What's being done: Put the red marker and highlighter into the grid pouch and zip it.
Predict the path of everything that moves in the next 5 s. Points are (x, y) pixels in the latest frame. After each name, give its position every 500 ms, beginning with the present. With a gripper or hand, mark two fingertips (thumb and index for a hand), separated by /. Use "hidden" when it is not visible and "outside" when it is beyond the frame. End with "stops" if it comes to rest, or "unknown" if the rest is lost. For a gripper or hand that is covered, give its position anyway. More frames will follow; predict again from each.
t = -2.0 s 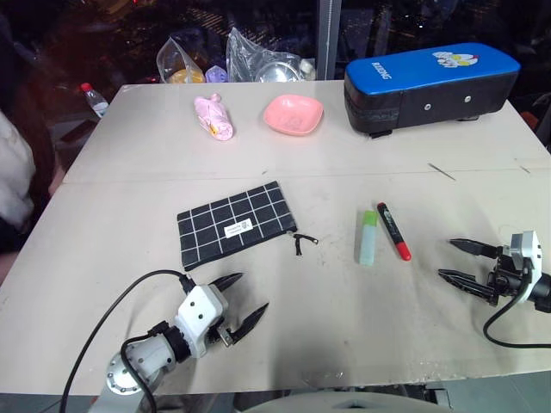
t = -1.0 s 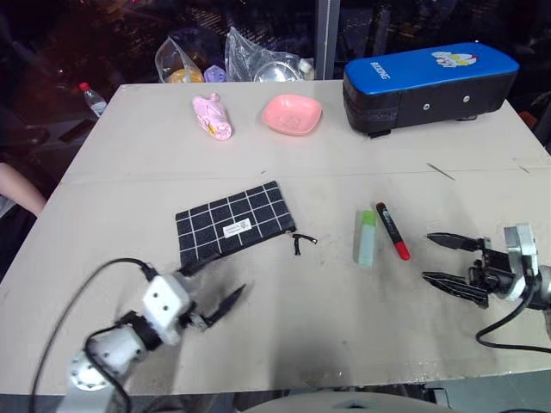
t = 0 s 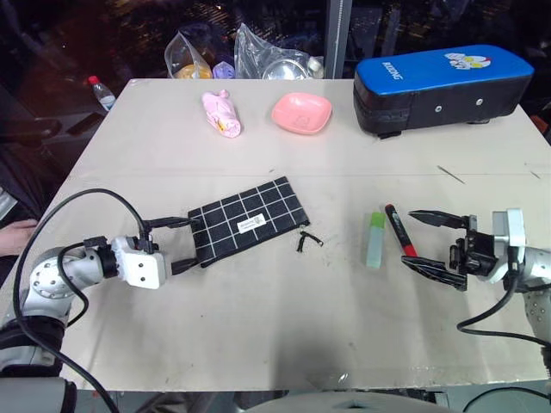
black grid pouch: (249, 221) (242, 224) (242, 224) (242, 224) (243, 223) (258, 212) (273, 198) (292, 186) (302, 178) (307, 179) (312, 180)
left gripper: (198, 221)/(205, 259) (189, 247)/(189, 287) (205, 238)/(207, 274) (181, 240)/(187, 277) (198, 225)/(204, 260) (230, 222)/(232, 243) (248, 211)/(248, 216) (261, 199)/(262, 203) (268, 191)/(270, 194) (274, 191)/(276, 194) (279, 190)/(282, 194)
right gripper: (408, 213)/(401, 258) (409, 213)/(400, 257) (409, 212)/(400, 256) (408, 212)/(400, 257) (408, 212)/(399, 255) (409, 209)/(399, 253) (409, 205)/(397, 249) (406, 198)/(393, 241) (394, 189)/(382, 224) (370, 180)/(363, 199) (346, 170)/(344, 175)
human hand: (34, 222)/(37, 229) outside outside outside outside outside outside outside (12, 185)/(18, 177) (15, 158)/(23, 151) (19, 131)/(28, 126)

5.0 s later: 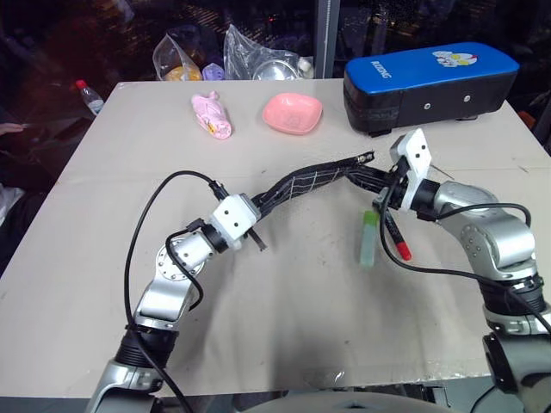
black grid pouch: (312, 180) (322, 193) (325, 199) (330, 202) (331, 203) (333, 199) (337, 196) (341, 194) stops
left gripper: (279, 190)/(282, 194) (288, 204)/(289, 208) (294, 217)/(296, 220) (310, 220)/(311, 224) (313, 221)/(314, 224) (316, 220)/(317, 224) (320, 218)/(321, 222) (325, 217)/(325, 220) (320, 215)/(321, 218) (314, 212)/(315, 215) (310, 207)/(312, 211)
right gripper: (346, 170)/(344, 175) (340, 190)/(339, 195) (345, 196)/(344, 200) (340, 206)/(339, 210) (340, 207)/(340, 211) (339, 204)/(339, 208) (333, 208)/(334, 212) (327, 212)/(328, 216) (335, 210)/(336, 214) (344, 205)/(344, 210) (356, 194)/(356, 200)
human hand: (19, 131)/(28, 126) (15, 147)/(35, 125) (15, 150)/(38, 124) (42, 144)/(59, 137) (55, 145)/(64, 138) (42, 168)/(52, 158) (32, 182)/(40, 172) (22, 197)/(28, 187) stops

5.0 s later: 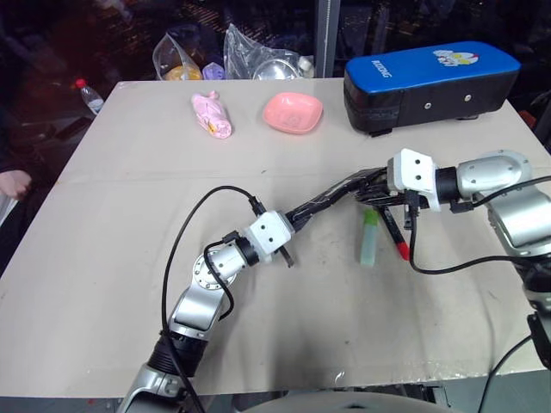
black grid pouch: (339, 191) (332, 185) (329, 182) (320, 188) (329, 187) (333, 187) (333, 187) (332, 187) (321, 186) (313, 189) (308, 188)
left gripper: (310, 207)/(312, 211) (299, 196)/(301, 199) (303, 202)/(306, 205) (304, 200)/(307, 202) (303, 200)/(305, 203) (301, 200)/(304, 202) (302, 201)/(305, 203) (302, 202)/(305, 204) (302, 203)/(305, 206) (302, 209)/(304, 213) (300, 207)/(303, 211)
right gripper: (356, 194)/(356, 200) (370, 176)/(370, 182) (336, 176)/(336, 182) (307, 190)/(307, 195) (335, 179)/(335, 192) (367, 170)/(366, 189) (367, 167)/(367, 171) (358, 174)/(358, 178) (351, 177)/(351, 182) (343, 182)/(343, 188) (337, 162)/(340, 202)
human hand: (22, 197)/(29, 187) (21, 199)/(28, 188) (21, 199)/(28, 188) (22, 197)/(30, 187) (21, 197)/(28, 187) (20, 195)/(27, 186) (20, 193)/(27, 184) (20, 192)/(27, 183) (20, 191)/(27, 181) (15, 189)/(20, 178) (13, 189)/(18, 178)

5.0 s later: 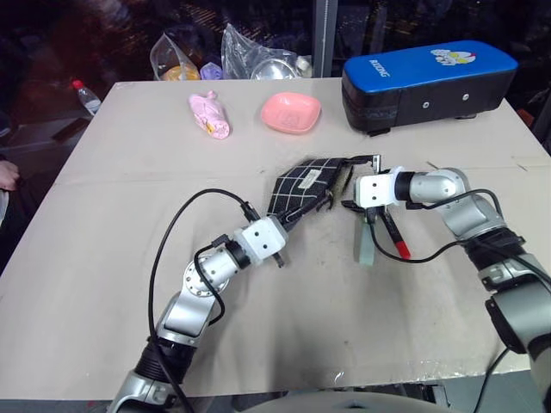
black grid pouch: (308, 188) (326, 185) (327, 184) (325, 184) (323, 183) (332, 193) (347, 206) (342, 212) (304, 162) (309, 178) (312, 180)
red and black marker: (394, 231) (394, 231) (394, 231) (394, 231) (394, 231) (403, 229) (415, 226) (424, 224) (411, 228) (405, 228) (404, 227)
green highlighter: (368, 237) (368, 237) (368, 237) (368, 237) (368, 237) (374, 245) (381, 256) (386, 262) (388, 262) (384, 260) (377, 248)
left gripper: (300, 207)/(303, 211) (298, 202)/(300, 206) (297, 200)/(300, 204) (300, 199)/(303, 202) (304, 197)/(307, 200) (309, 200)/(311, 203) (315, 203)/(317, 206) (304, 197)/(307, 200) (280, 178)/(282, 181) (284, 194)/(286, 197) (285, 196)/(288, 200)
right gripper: (337, 162)/(340, 202) (348, 165)/(341, 207) (361, 174)/(359, 182) (342, 178)/(342, 186) (324, 182)/(325, 190) (340, 177)/(338, 199) (358, 177)/(355, 205) (366, 155)/(353, 192) (382, 132)/(363, 165) (412, 215)/(395, 233) (403, 220)/(397, 227)
human hand: (13, 189)/(18, 178) (21, 192)/(27, 182) (23, 205)/(30, 194) (23, 206)/(30, 195) (23, 207)/(30, 196) (18, 200)/(24, 189) (12, 192)/(16, 181) (5, 187)/(9, 176) (13, 186)/(17, 176) (19, 195)/(24, 185) (22, 209)/(30, 199)

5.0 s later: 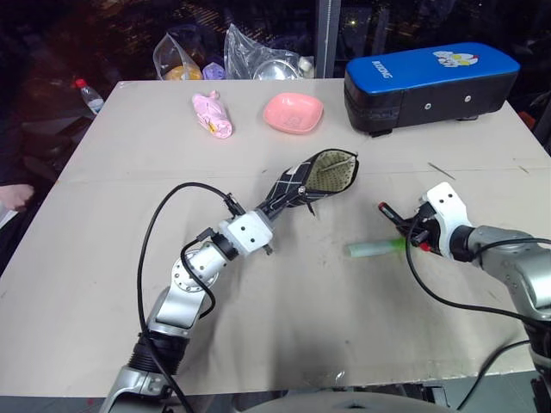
black grid pouch: (312, 180) (322, 180) (320, 178) (332, 181) (334, 182) (337, 185) (335, 184) (333, 184) (329, 178) (340, 187) (337, 186)
red and black marker: (404, 227) (382, 169) (341, 179) (329, 194) (329, 194) (330, 195) hidden hidden hidden (331, 197) (331, 196)
green highlighter: (377, 248) (380, 250) (380, 250) (380, 250) (380, 250) (377, 256) (367, 223) (358, 191) (347, 179) (346, 185) (347, 184)
left gripper: (285, 196)/(288, 200) (291, 194)/(294, 198) (298, 197)/(301, 201) stops
right gripper: (403, 220)/(397, 227) (377, 165)/(377, 174) (337, 175)/(338, 185) (348, 149)/(349, 191) (377, 235)/(381, 272) (374, 247)/(375, 265) (360, 216)/(362, 233) (346, 185)/(349, 200) (341, 161)/(340, 183) (360, 143)/(345, 185) (331, 217)/(320, 241)
human hand: (22, 209)/(30, 199) (19, 220)/(28, 211) (17, 220)/(27, 210) (21, 210)/(28, 199) (22, 191)/(28, 182) (9, 188)/(14, 177) (12, 188)/(17, 177) (15, 187)/(20, 177) (19, 194)/(25, 184) (19, 209)/(28, 198) (19, 217)/(33, 203)

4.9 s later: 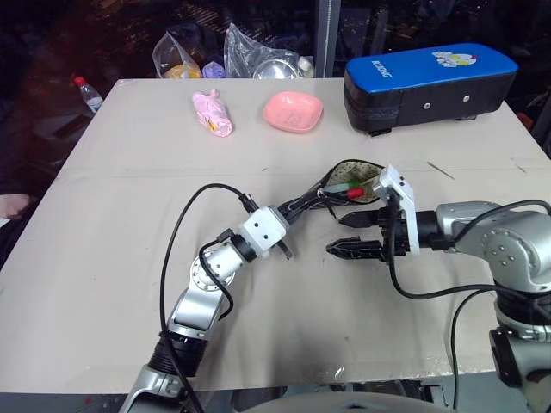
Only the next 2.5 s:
black grid pouch: (337, 187) (336, 184) (337, 187) (334, 190) (303, 169) (298, 199)
left gripper: (301, 200)/(304, 203) (300, 200)/(303, 203) (300, 200)/(303, 203) (299, 199)/(301, 202) (273, 171)/(275, 175) (269, 225)/(287, 248)
right gripper: (337, 221)/(325, 249) (305, 199)/(300, 211) (315, 194)/(314, 200) (382, 167)/(381, 172) (406, 145)/(393, 154) (418, 197)/(396, 225)
human hand: (19, 216)/(34, 201) (17, 220)/(28, 209) (19, 213)/(28, 202) (19, 196)/(26, 185) (13, 185)/(17, 175) (3, 184)/(7, 172)

